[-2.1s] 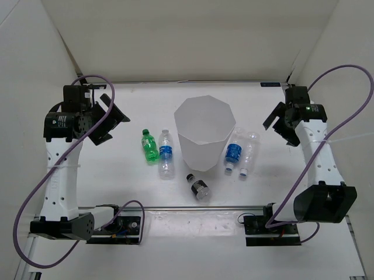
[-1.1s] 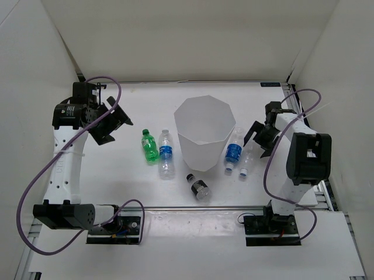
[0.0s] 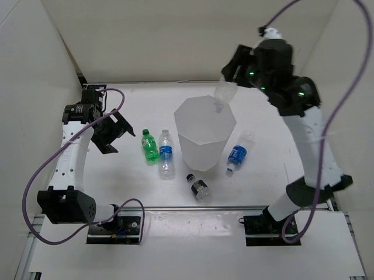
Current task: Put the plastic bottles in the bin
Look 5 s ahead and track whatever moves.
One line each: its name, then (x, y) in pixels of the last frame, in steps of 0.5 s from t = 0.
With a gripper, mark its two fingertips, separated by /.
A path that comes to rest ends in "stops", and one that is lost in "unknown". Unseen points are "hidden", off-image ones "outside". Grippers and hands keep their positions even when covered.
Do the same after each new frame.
clear unlabeled bottle: (226, 90) (205, 145) (205, 146) (205, 146) (205, 146) (209, 146) (212, 142) (212, 137) (211, 136) (211, 137) (212, 139)
bottle with wide blue label: (240, 152) (243, 154) (241, 153) (244, 133) (261, 77) (214, 133) (200, 150) stops
green bottle: (150, 146) (150, 146) (150, 146) (150, 146) (150, 146) (150, 146) (150, 146) (147, 147) (147, 114) (158, 94) (178, 113)
robot's left gripper: (118, 150)/(134, 135) (115, 150)/(130, 135) (114, 150)/(130, 135) (114, 151)/(130, 135) (113, 153)/(128, 137) (126, 152)/(140, 137) (143, 144)/(160, 135) (139, 151)/(154, 145) (138, 130)/(151, 125) (174, 85)/(190, 83) (159, 94)/(183, 94)
robot's right gripper: (224, 70)/(238, 73) (256, 90)/(278, 102) (239, 135)/(254, 147) (241, 142)/(250, 148) (266, 52)/(277, 59) (218, 89)/(239, 97) (225, 91)/(243, 100) (228, 92)/(244, 102) (232, 95)/(248, 107) (234, 110)/(249, 122) (237, 112)/(252, 124)

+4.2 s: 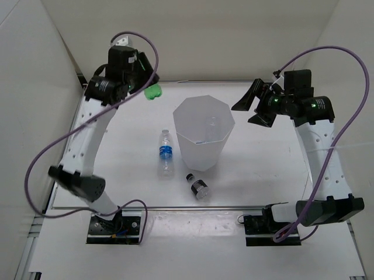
green bottle: (148, 83) (168, 103) (187, 123) (205, 141) (205, 141) (205, 141) (205, 140) (207, 140) stops
water bottle with narrow blue label: (166, 155) (166, 155) (166, 155) (166, 155) (166, 155) (166, 155) (164, 146) (159, 118) (148, 67) (202, 89) (204, 125)
robot's left gripper: (144, 85)/(158, 78) (184, 100)/(206, 102) (137, 119)/(157, 114) (154, 141)/(171, 138) (156, 148)/(169, 145) (148, 107)/(165, 103) (151, 147)/(166, 143) (159, 153)/(171, 150) (143, 59)/(156, 53) (203, 78)/(218, 81) (177, 65)/(201, 67)
robot's right gripper: (233, 108)/(248, 119) (236, 110)/(251, 122) (237, 115)/(253, 126) (238, 118)/(254, 129) (238, 119)/(254, 130) (238, 119)/(255, 130) (238, 120)/(255, 132) (238, 121)/(255, 132) (238, 123)/(255, 134) (240, 129)/(257, 140) (237, 151)/(255, 156)

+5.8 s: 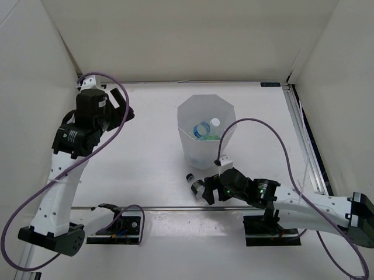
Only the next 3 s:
small bottle with black label: (198, 187) (195, 185) (192, 182) (192, 176) (197, 149) (206, 108) (202, 122)
robot's left gripper: (110, 120)/(131, 109) (106, 133)/(127, 123) (104, 139)/(125, 130) (104, 143)/(125, 133) (101, 142)/(122, 132) (104, 144)/(124, 134) (102, 153)/(122, 143)
robot's right gripper: (203, 194)/(220, 187) (195, 188)/(213, 182) (194, 187)/(204, 184) (201, 200)/(211, 195) (206, 152)/(220, 148) (201, 108)/(223, 103) (230, 113)/(255, 115)

